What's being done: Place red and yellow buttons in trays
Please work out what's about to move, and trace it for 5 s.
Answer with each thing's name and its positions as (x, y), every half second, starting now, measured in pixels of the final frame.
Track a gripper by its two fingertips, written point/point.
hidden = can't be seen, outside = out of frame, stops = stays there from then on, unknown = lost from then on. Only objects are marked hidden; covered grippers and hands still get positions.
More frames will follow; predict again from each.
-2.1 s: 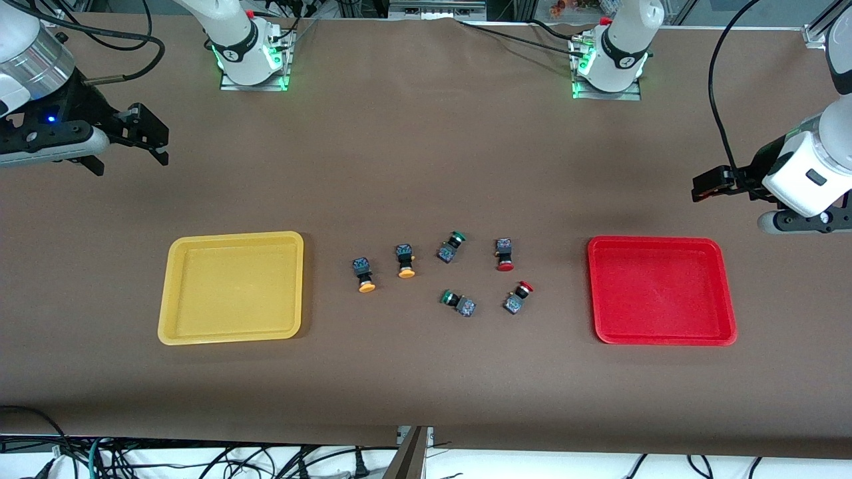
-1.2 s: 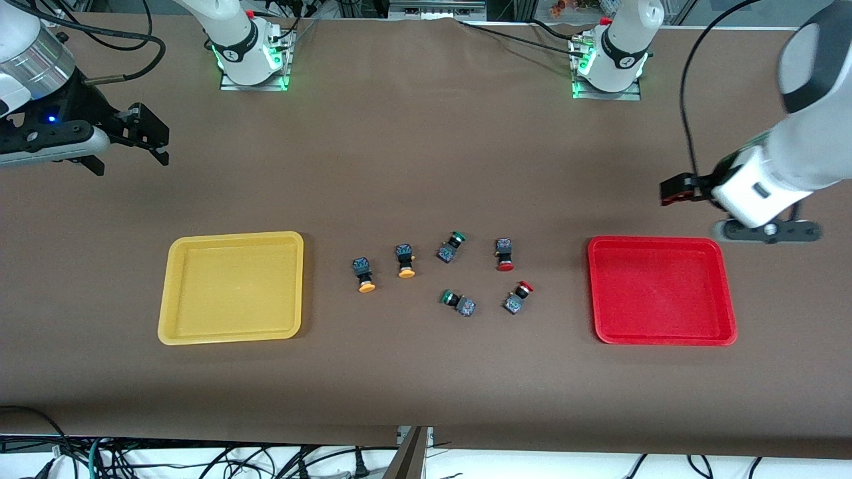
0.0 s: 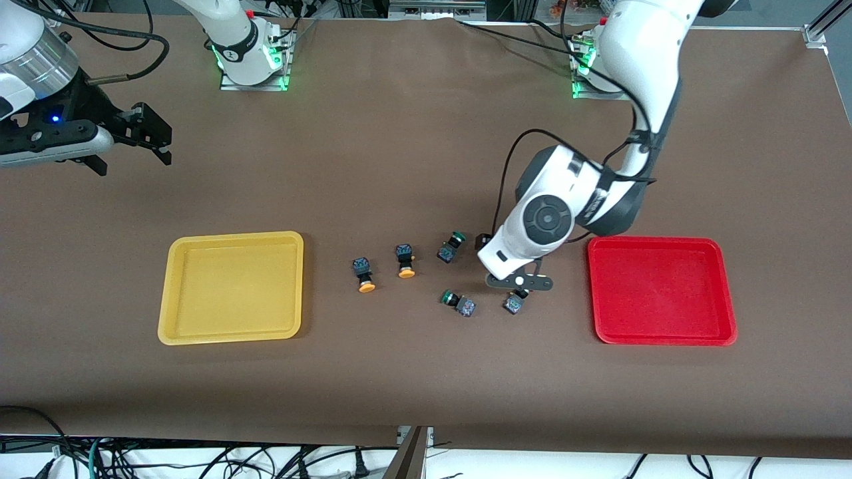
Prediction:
robot's left gripper: (488, 247)/(527, 250) (485, 247)/(521, 250) (487, 248)/(521, 251) (492, 249)/(517, 250) (504, 252)/(519, 252) (593, 265)/(609, 267) (665, 267)/(680, 268) (675, 271)/(690, 273) (683, 273)/(702, 276) (646, 290)/(683, 301) (558, 290)/(593, 306)
robot's right gripper: (109, 172)/(167, 162) (112, 172)/(170, 162) (121, 156)/(178, 146) stops

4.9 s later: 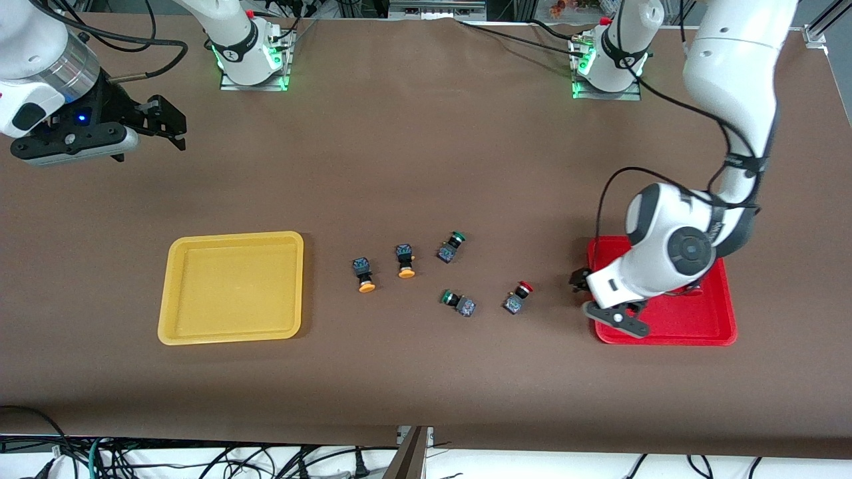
red push button: (518, 297) hidden hidden hidden hidden hidden (644, 275) (639, 272) stops
yellow push button: (363, 274) (363, 274) (363, 274) (363, 274) (363, 274) (363, 274) (363, 274) (363, 274) (363, 274) (363, 274) (330, 278)
robot's left gripper: (576, 289)/(612, 305) (496, 289)/(529, 305) (500, 301)/(533, 318) (497, 298)/(528, 316) (511, 303)/(527, 313) (599, 297)/(616, 303) (643, 280)/(658, 283) (631, 275)/(648, 277) (635, 283)/(673, 289) (664, 267)/(708, 271) (721, 251)/(773, 254)
robot's right gripper: (125, 158)/(181, 147) (124, 160)/(180, 149) (124, 160)/(180, 150) (124, 161)/(180, 151) (124, 161)/(180, 151) (126, 163)/(182, 152) (215, 231)/(260, 218) (304, 286)/(339, 276) (344, 279)/(378, 273) (355, 274)/(379, 270) (320, 281)/(336, 279)

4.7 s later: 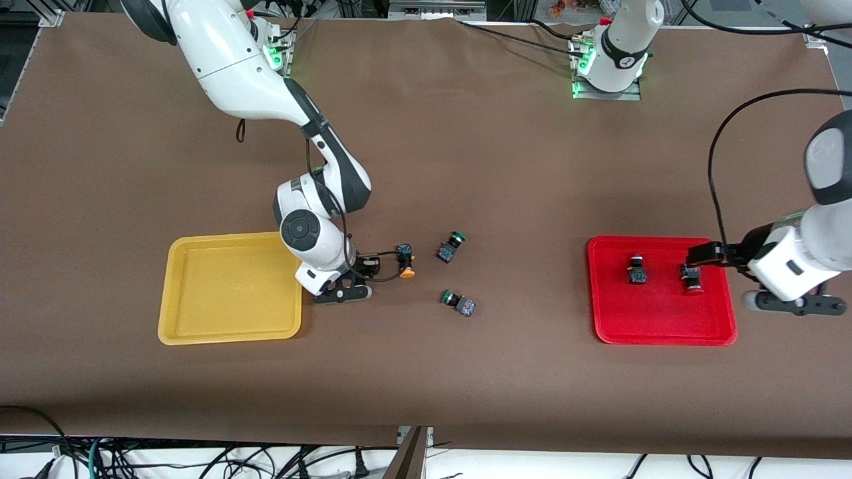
yellow push button: (363, 274) (298, 281) (248, 286) hidden (250, 286) (250, 286) (250, 286) hidden hidden hidden hidden
yellow push button: (405, 261) (405, 261) (405, 261) (405, 261) (404, 261) (400, 265) (396, 268) hidden (282, 278) stops
robot's left gripper: (689, 262)/(736, 266) (735, 214)/(791, 215) (707, 187)/(758, 187) (701, 178)/(752, 179) (704, 185)/(754, 185) (703, 190)/(754, 190) stops
robot's right gripper: (353, 276)/(368, 274) (273, 285)/(289, 282) (234, 285)/(264, 280) (299, 273)/(335, 272) (374, 256)/(408, 259) (401, 253)/(425, 255) (392, 261)/(407, 262) (294, 278)/(311, 275) (269, 271)/(289, 268) (222, 281)/(263, 278) (195, 255)/(241, 251)

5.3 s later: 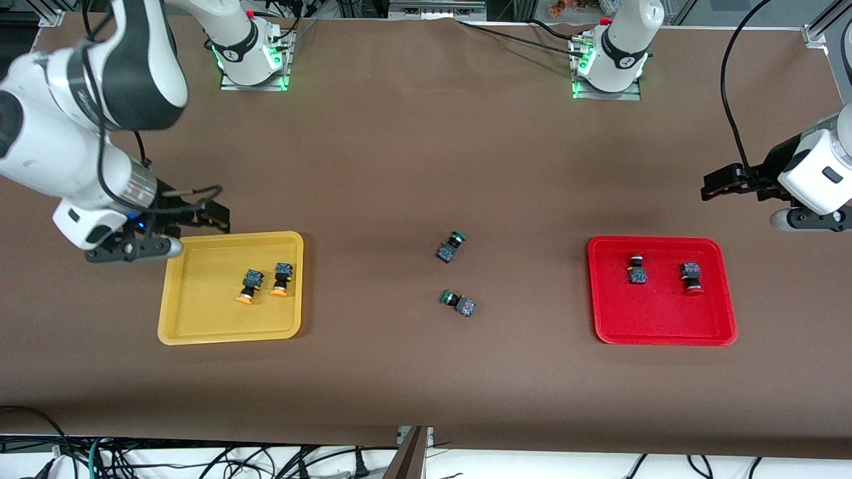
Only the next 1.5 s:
robot's right gripper: (181, 233)/(226, 228) (156, 201)/(201, 196) (120, 174)/(170, 168) (119, 175)/(170, 169)

